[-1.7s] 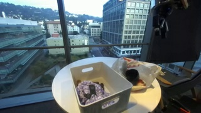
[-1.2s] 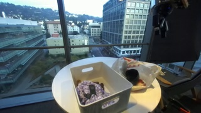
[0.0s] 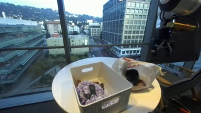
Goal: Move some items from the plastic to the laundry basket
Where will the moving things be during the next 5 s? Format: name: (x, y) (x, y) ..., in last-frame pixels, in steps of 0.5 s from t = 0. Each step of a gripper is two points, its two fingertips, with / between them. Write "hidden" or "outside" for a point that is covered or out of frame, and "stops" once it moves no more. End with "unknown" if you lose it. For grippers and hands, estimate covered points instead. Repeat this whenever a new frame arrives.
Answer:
black bowl: (133, 77) (133, 77) (133, 77) (133, 77) (134, 77) (136, 75) (139, 70) (144, 64) (142, 59) (130, 53) (113, 64)
gripper: (166, 57)/(155, 56) (163, 72)/(149, 71) (151, 75)/(139, 74) (147, 79)/(135, 77) (143, 81)/(135, 81) (142, 79)/(141, 79) (147, 69)/(146, 69) (155, 60)/(154, 60) (154, 57)/(153, 57) (141, 53)/(140, 53) (126, 64)/(124, 64)

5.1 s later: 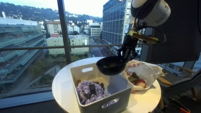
black bowl: (111, 66) (105, 79) (106, 87) (107, 92) (110, 92) (114, 91) (116, 90) stops
white laundry basket: (100, 89) (100, 89) (100, 89) (102, 89) (103, 88) (104, 88) stops
gripper: (124, 66)/(123, 66) (117, 78)/(116, 78) (117, 85)/(116, 85) (118, 84)/(112, 85) (124, 68)/(114, 67) (140, 61)/(130, 59) (149, 72)/(138, 70) (149, 76)/(138, 75) (149, 83)/(138, 82) (147, 84)/(137, 84) (144, 85)/(139, 85)

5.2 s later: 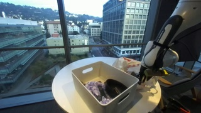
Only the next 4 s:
red plush radish with green leaves: (139, 81) (137, 70) (133, 62) (129, 57) (120, 63) (112, 69) (104, 75) (94, 89) (95, 91)
gripper: (142, 84)/(140, 84) (140, 73)/(139, 73) (138, 56)/(137, 56) (129, 55)/(128, 54) (124, 52)/(123, 51) (113, 61)/(112, 60) (107, 74)/(106, 74) (110, 71)/(105, 72) (120, 64)/(113, 66)

